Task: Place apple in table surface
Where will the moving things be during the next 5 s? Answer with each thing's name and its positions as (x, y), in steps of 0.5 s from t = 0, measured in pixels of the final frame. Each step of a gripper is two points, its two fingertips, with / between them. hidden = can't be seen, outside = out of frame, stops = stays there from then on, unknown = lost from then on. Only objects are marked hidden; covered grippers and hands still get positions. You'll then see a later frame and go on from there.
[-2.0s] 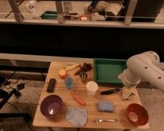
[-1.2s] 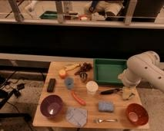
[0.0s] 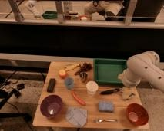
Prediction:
robot's right gripper: (124, 97)/(118, 78) (124, 97)/(118, 78) (123, 97)/(117, 78) (117, 99)/(109, 79) (102, 100)/(93, 81) (95, 101)/(86, 82) (95, 102)/(85, 83) (83, 102)/(73, 84) (70, 97)/(60, 81) (68, 90)/(58, 75) (65, 88)/(55, 74)

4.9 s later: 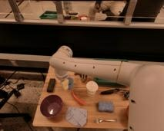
robot's right gripper: (64, 89)/(55, 74) (64, 88)/(55, 74) (64, 88)/(55, 74) (67, 87)/(59, 73) (71, 83)/(63, 69) (68, 77)/(61, 64) (66, 76)/(59, 63) (65, 76)/(58, 63) (63, 75)/(56, 62) (62, 75)/(55, 63) (61, 77)/(56, 64)

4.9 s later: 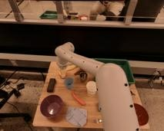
red-yellow apple: (63, 74) (63, 74) (63, 74) (63, 74) (63, 74) (63, 74) (63, 74) (62, 73) (60, 70) (58, 67) (57, 66)
robot's right gripper: (62, 77)/(56, 64) (60, 77)/(56, 65) (61, 79)/(57, 67) (63, 79)/(60, 68) (62, 80)/(59, 68) (61, 79)/(59, 70) (61, 78)/(59, 72) (60, 76)/(58, 70) (58, 73)/(56, 66) (56, 69)/(54, 62) (56, 69)/(53, 62)

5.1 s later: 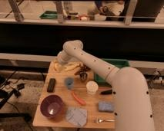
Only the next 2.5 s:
red-yellow apple: (57, 66) (57, 70) (57, 73) (59, 76) stops
robot's right gripper: (55, 69)/(53, 62) (55, 73)/(53, 66) (55, 76)/(53, 70) (56, 78)/(54, 72) (57, 78)/(55, 72) (58, 78)/(56, 73)

